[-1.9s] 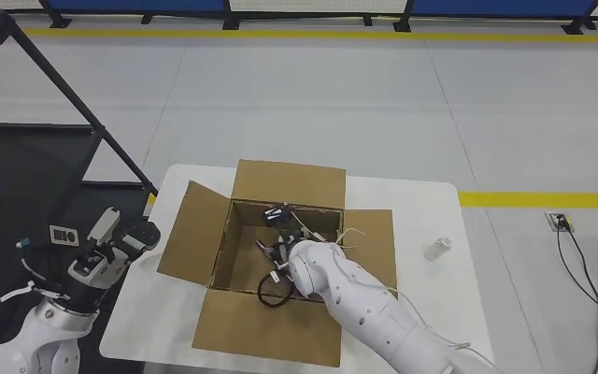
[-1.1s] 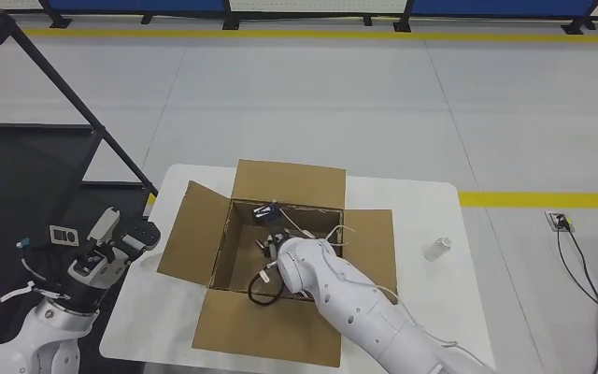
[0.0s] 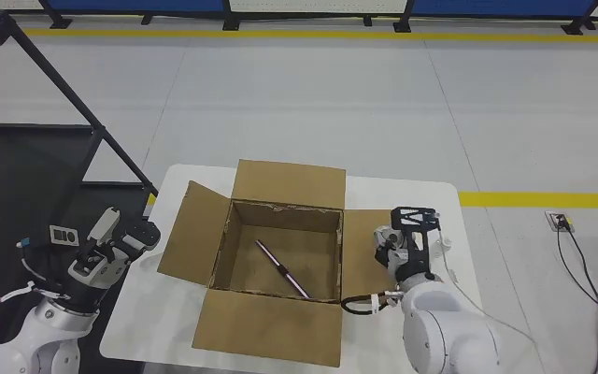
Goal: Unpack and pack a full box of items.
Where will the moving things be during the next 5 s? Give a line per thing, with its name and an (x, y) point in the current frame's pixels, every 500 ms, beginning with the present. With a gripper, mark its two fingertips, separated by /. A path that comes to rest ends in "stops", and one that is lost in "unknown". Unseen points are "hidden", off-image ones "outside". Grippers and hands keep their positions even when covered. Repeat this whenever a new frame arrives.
flanged metal bushing: (388, 238) (435, 275) (444, 283) (440, 286) stops
robot's left gripper: (153, 226)/(110, 211) (153, 226)/(110, 211) (153, 226)/(110, 211) (153, 226)/(110, 211) (153, 226)/(110, 211) (153, 226)/(110, 211) (139, 227)/(91, 213) (113, 234)/(53, 222) stops
robot's right gripper: (378, 233)/(396, 234) (429, 266)/(445, 271) (440, 275)/(454, 281) (436, 278)/(451, 284) (428, 277)/(455, 289) (425, 251)/(476, 272) (290, 248)/(346, 223) (251, 266)/(294, 239) (266, 276)/(293, 259) (273, 274)/(289, 263) (277, 274)/(290, 265)

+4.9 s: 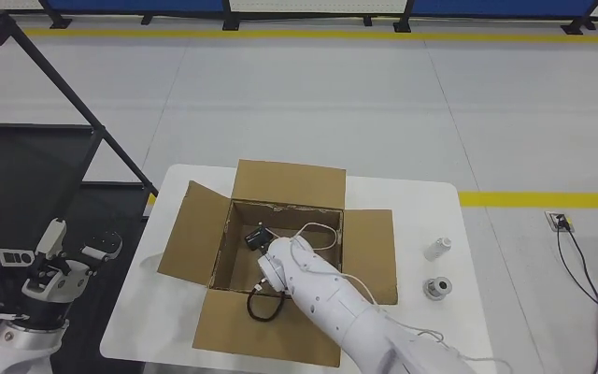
metal rod: hidden hidden hidden (310, 254) (381, 257) (402, 273) (406, 273) (403, 277) (398, 276) (387, 275) (390, 275)
robot's right gripper: (276, 274)/(290, 264) (276, 264)/(277, 263) (251, 252)/(252, 251) (303, 248)/(305, 247) (382, 259)/(383, 259) (399, 271)/(401, 271) (403, 271)/(404, 272) (396, 273)/(408, 275) (399, 256)/(416, 261) (379, 226)/(407, 234) (356, 234)/(403, 246)

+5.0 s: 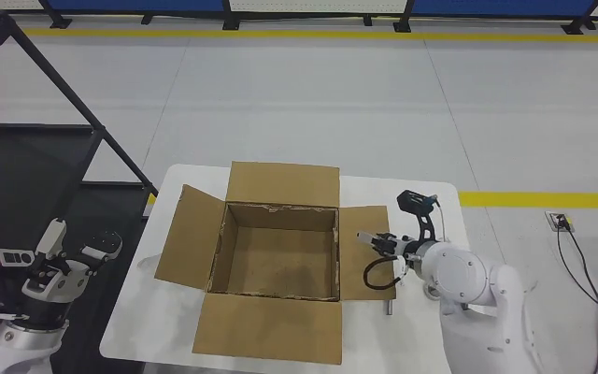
cardboard box: (275, 255) (269, 255) (264, 255) stops
robot's right gripper: (356, 234)/(403, 246) (343, 242)/(391, 250) (329, 245)/(378, 250) (344, 241)/(396, 248) (346, 259)/(374, 260) (357, 270)/(357, 270) (349, 276)/(350, 276) (360, 268)/(360, 269) (394, 267)/(403, 269) (380, 271)/(402, 275) (378, 271)/(398, 274)

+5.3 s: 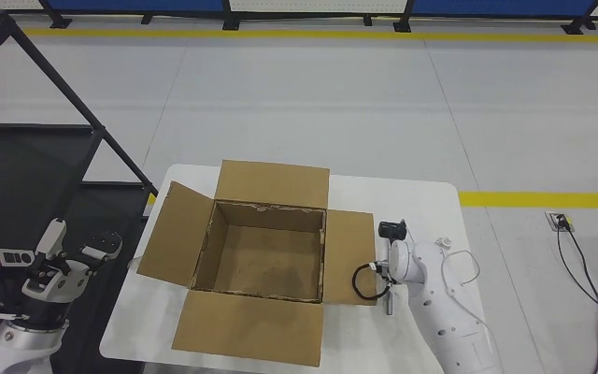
metal rod: (390, 275) (385, 275) (396, 266) (418, 236) (367, 180) hidden hidden hidden hidden (273, 266) (273, 266)
robot's right gripper: (377, 271)/(395, 274) (381, 273)/(388, 274) (394, 264)/(397, 265) (416, 231)/(419, 232) (362, 182)/(366, 182) (265, 221)/(268, 219) (269, 260)/(271, 258) (270, 264)/(278, 257) (257, 258)/(271, 248) (235, 265)/(265, 241) (307, 242)/(358, 223)

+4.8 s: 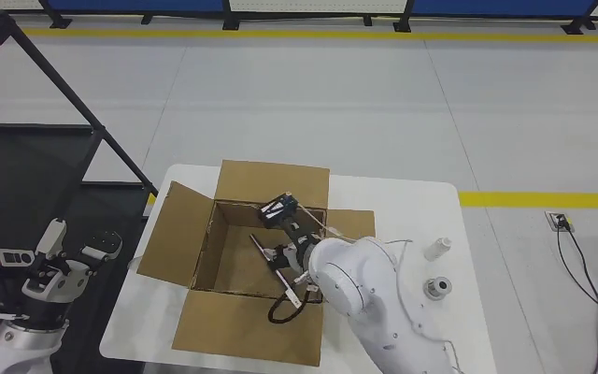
flanged metal bushing: (437, 288) hidden (437, 288) (430, 283) (394, 261) (358, 238) (298, 235) (286, 245) hidden hidden (279, 250)
robot's right gripper: (262, 255)/(298, 231) (377, 249)/(441, 251) (422, 273)/(478, 294) (421, 277)/(468, 301) (435, 276)/(447, 282) (386, 234)/(400, 233) (280, 242)/(293, 235) (275, 253)/(286, 247) (267, 252)/(288, 241) (250, 248)/(280, 232) (293, 221)/(352, 202)

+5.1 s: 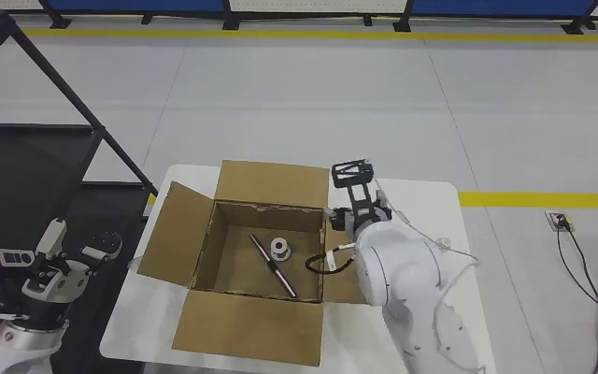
small white bottle: (437, 249) (437, 249) (437, 249) (432, 244) (387, 217) (303, 245) hidden hidden (302, 260) stops
robot's left gripper: (113, 234)/(54, 222) (113, 234)/(53, 222) (113, 234)/(53, 222) (113, 234)/(54, 222) (113, 234)/(53, 222) (113, 234)/(53, 222) (113, 234)/(53, 222) (113, 234)/(53, 222) (102, 239)/(57, 217) (153, 251)/(136, 222) (180, 259)/(169, 235)
robot's right gripper: (319, 212)/(382, 200) (421, 224)/(480, 241) (419, 234)/(469, 251) (437, 237)/(448, 241) (386, 205)/(398, 205) (292, 247)/(302, 241) (287, 256)/(300, 249) (283, 260)/(305, 248) (284, 241)/(316, 228) (354, 242)/(394, 246) (351, 248)/(382, 255)

